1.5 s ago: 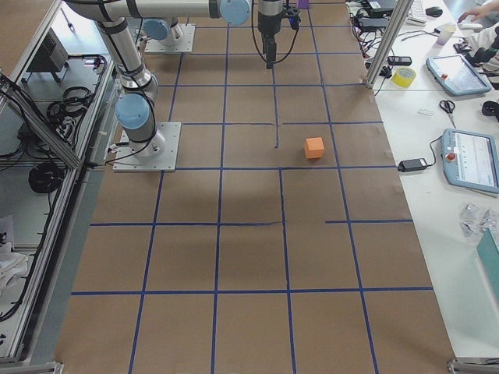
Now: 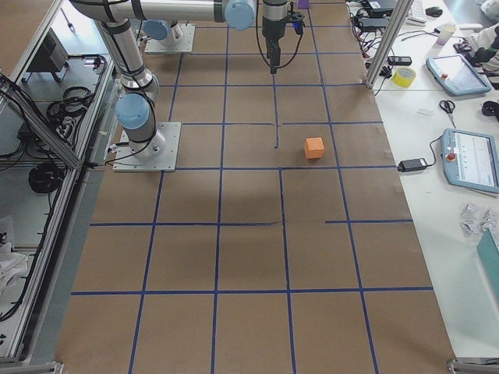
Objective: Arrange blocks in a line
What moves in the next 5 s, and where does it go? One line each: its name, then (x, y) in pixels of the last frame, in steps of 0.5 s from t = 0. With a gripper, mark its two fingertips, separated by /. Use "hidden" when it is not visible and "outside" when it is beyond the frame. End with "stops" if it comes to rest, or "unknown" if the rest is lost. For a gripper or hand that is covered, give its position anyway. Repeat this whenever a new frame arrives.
orange block: (314, 148) (314, 148) (314, 148) (314, 148) (314, 146) (315, 139) (316, 133) (310, 104) (303, 72) (296, 69) (296, 70)
robot's right gripper: (272, 60)/(275, 75) (282, 73)/(287, 87) (300, 105)/(308, 122) (315, 132)/(322, 148) (318, 140)/(324, 156) (316, 143)/(321, 158) (318, 134)/(321, 144) (315, 89)/(317, 99) (306, 70)/(307, 78) (300, 67)/(300, 75) (300, 63)/(301, 76)

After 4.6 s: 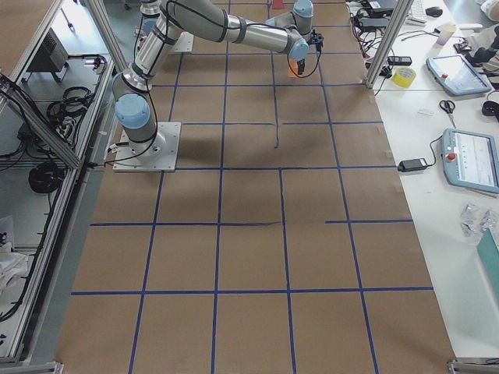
robot's left gripper: outside outside outside outside outside (292, 9)/(294, 18) (299, 32)/(301, 42) (301, 45)/(304, 55) (300, 54)/(302, 65) (297, 62)/(299, 72) (295, 66)/(296, 77)
robot's right gripper: (299, 67)/(300, 75) (301, 62)/(302, 75) (302, 54)/(303, 67) (297, 54)/(299, 69) (288, 52)/(289, 67) (276, 49)/(277, 64) (270, 49)/(271, 64) stops

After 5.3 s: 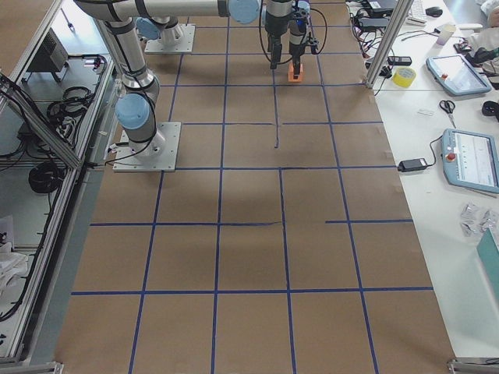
orange block: (296, 72) (300, 62) (303, 51) hidden hidden hidden hidden hidden hidden hidden hidden
robot's left gripper: (295, 68)/(296, 78) (297, 67)/(297, 74) (302, 49)/(305, 55) (305, 23)/(308, 29) (297, 2)/(299, 7) outside outside outside stops

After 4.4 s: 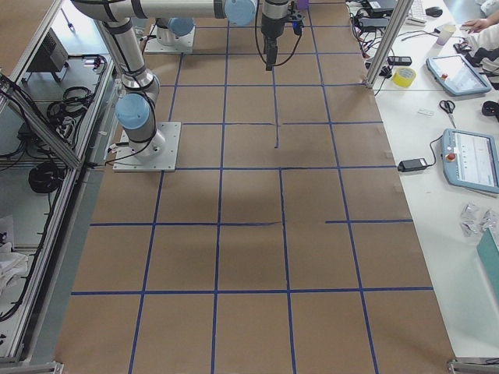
robot's left gripper: outside outside outside/(291, 2) (290, 0)/(290, 4) (289, 2)/(290, 6) (289, 3)/(290, 7) (289, 3)/(289, 8) (289, 1)/(289, 8) outside outside outside

